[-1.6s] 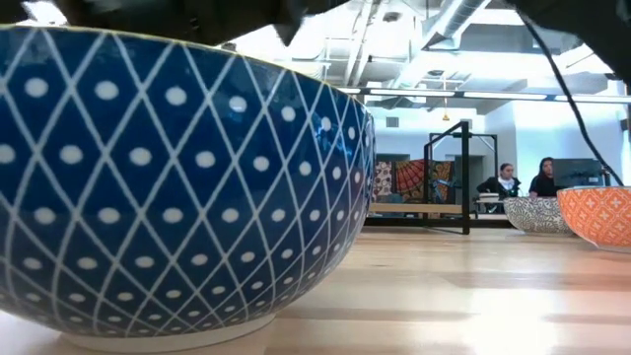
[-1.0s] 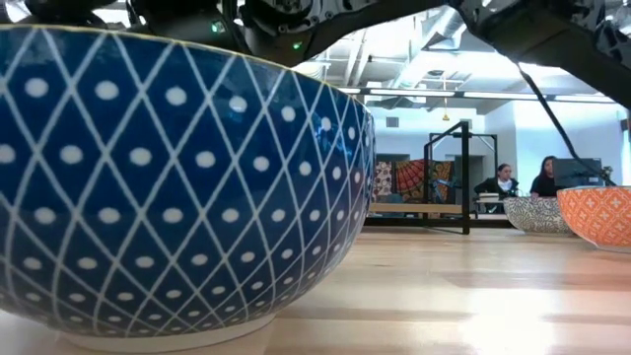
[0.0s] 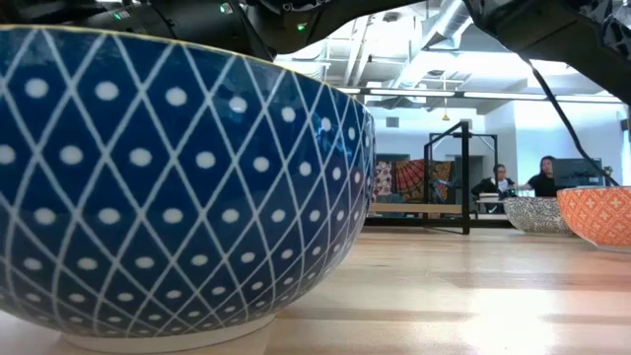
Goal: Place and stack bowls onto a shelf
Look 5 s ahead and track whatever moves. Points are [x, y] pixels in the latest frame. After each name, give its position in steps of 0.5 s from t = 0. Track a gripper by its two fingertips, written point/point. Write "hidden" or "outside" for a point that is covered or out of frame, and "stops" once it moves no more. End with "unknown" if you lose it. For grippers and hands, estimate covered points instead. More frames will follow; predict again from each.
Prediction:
red bowl: hidden hidden hidden [201, 79] [232, 69] [268, 72] [304, 95] hidden hidden hidden hidden
robot's left gripper: outside outside [62, 98]/[62, 98] [144, 47]/[144, 47] [156, 51]/[158, 49] outside [162, 6]/[166, 2] [169, 38]/[175, 39] stops
robot's right gripper: outside outside/[57, 77] [156, 70]/[191, 85] [224, 107]/[233, 104] [252, 84]/[255, 82] [286, 74]/[289, 74] [308, 106]/[310, 107] [298, 142]/[301, 144] [289, 137]/[299, 145] [303, 106]/[313, 115] [313, 140]/[322, 147]

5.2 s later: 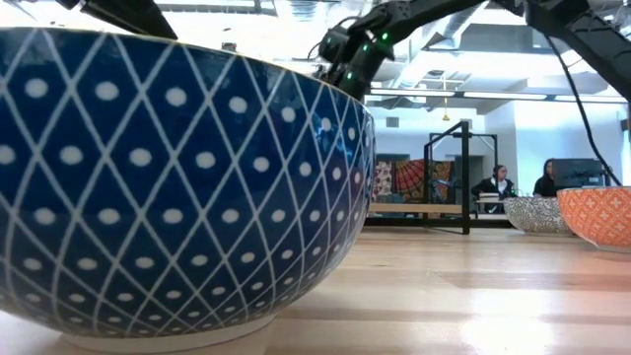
robot's left gripper: [167, 40]/[174, 41] [165, 44]/[172, 44] [168, 43]/[176, 41] [169, 43]/[176, 41] [169, 43]/[176, 41] [168, 48]/[173, 47] [151, 54]/[154, 53] [215, 32]/[222, 24] [236, 55]/[243, 49] stops
robot's right gripper: [316, 133]/[326, 139] [317, 97]/[324, 105] [289, 153]/[296, 154] [284, 164]/[292, 160] [302, 170]/[310, 164] [367, 110]/[369, 113] [483, 113]/[484, 116] [527, 152]/[537, 153] [557, 187]/[567, 183] [538, 185]/[547, 184] [541, 204]/[551, 203]

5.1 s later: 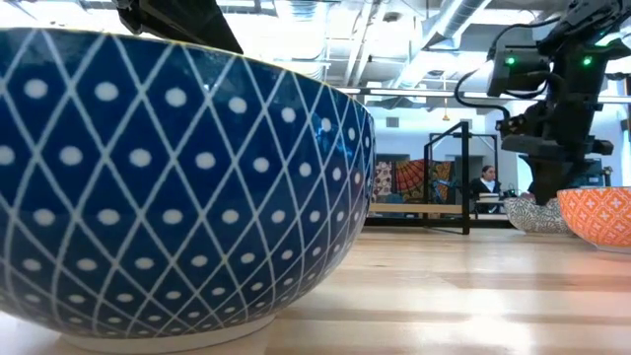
black and white floral bowl: [544, 216] [547, 216] [558, 211] [552, 190] [519, 158] [486, 126] [469, 110] [455, 99] [443, 89] [436, 87] [429, 94]
robot's left gripper: [237, 56]/[243, 51] [237, 56]/[243, 51] [236, 57]/[241, 52] [239, 53]/[244, 49] [321, 2]/outside outside [393, 32]/[380, 29] [394, 47]/[382, 49] [406, 67]/[398, 69] [392, 80]/[383, 83] [381, 91]/[379, 91]
robot's right gripper: [538, 204]/[549, 203] [538, 203]/[546, 202] [542, 214]/[548, 213] [535, 176]/[537, 176] [547, 92]/[543, 95] [535, 96]/[526, 100] [501, 71]/[491, 74] [488, 65]/[478, 67] [495, 73]/[485, 75] [512, 77]/[500, 77] [515, 77]/[498, 78]

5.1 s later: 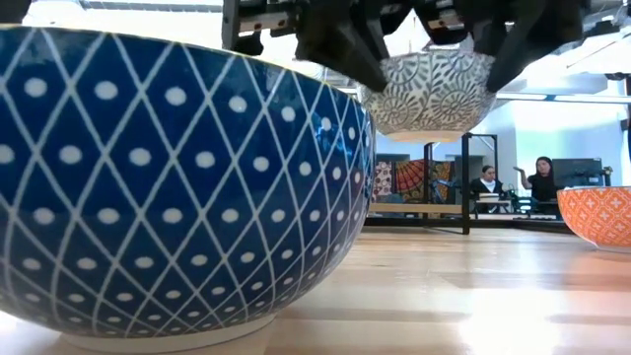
black and white floral bowl: [428, 96] [407, 122] [384, 139] [378, 149] [381, 175] [381, 186] stops
orange patterned bowl: [619, 217] [619, 217] [619, 217] [619, 217] [619, 217] [619, 217] [619, 217] [619, 217] [619, 217] [619, 195] [591, 103]
robot's left gripper: [379, 98]/[377, 98] [377, 122]/[377, 122] [380, 132]/[380, 132] [383, 141]/[383, 141] [383, 170]/[383, 170] [384, 179]/[384, 179] [381, 169]/[383, 172] [360, 153]/[354, 151] [364, 71]/[344, 63] [371, 64]/[346, 51] [475, 29]/[456, 36]
robot's right gripper: [501, 82]/[483, 84] [478, 88]/[451, 89] [498, 9]/[483, 27] [502, 26]/[490, 41] [502, 32]/[490, 45] [502, 32]/[491, 46] [507, 48]/[500, 62] [568, 144]/[565, 150] outside outside outside

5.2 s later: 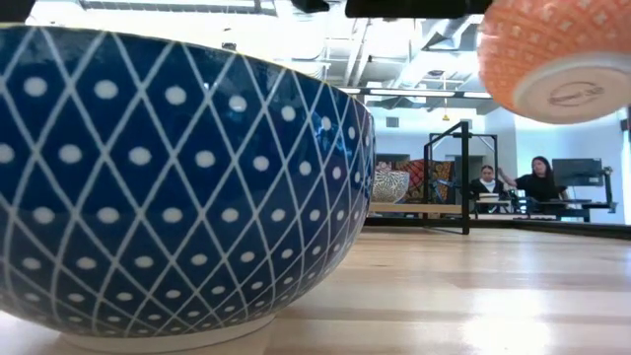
orange patterned bowl: [572, 49] [529, 43] [510, 42] [489, 57] [469, 71] [447, 87] [416, 108] [390, 125] [379, 121] [379, 142] [379, 155]
robot's left gripper: outside/[472, 3] [478, 11]/[452, 8] outside [455, 11]/[454, 11] [439, 32]/[439, 32] [417, 68]/[417, 68] [402, 105]/[402, 105] [384, 112]/[384, 112] [373, 114]/[373, 114] [384, 127]/[384, 127] [378, 150]/[378, 150]
robot's right gripper: outside outside/[600, 9] [614, 8]/[592, 13] [585, 28]/[564, 32] [570, 42]/[542, 45] [545, 29]/[504, 41] outside outside outside outside outside

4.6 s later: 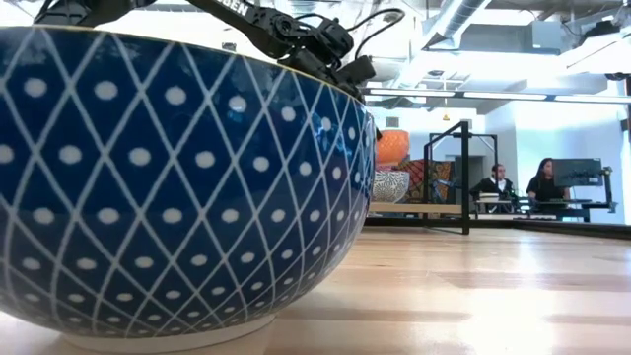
orange patterned bowl: [380, 148] [378, 156] [377, 165] [377, 170] [377, 170] [377, 170] [377, 170] [377, 170] [377, 170] hidden [377, 170]
pink patterned bowl: hidden hidden hidden hidden hidden hidden [612, 149] [571, 98] [545, 75] [483, 125] [405, 127]
robot's left gripper: [382, 133]/[382, 133] [377, 152]/[377, 152] [377, 156]/[377, 157] [367, 106]/[361, 100] [341, 77]/[321, 63] [370, 4]/outside outside [533, 52]/[500, 73] [510, 65]/[506, 67] [452, 117]/[451, 117] [345, 116]/[345, 116]
robot's right gripper: outside outside outside/[530, 5] [581, 54]/[579, 69] outside outside [601, 173]/[595, 177] [518, 126]/[514, 131] [516, 115]/[511, 123] [522, 46]/[493, 86] outside/[512, 16]

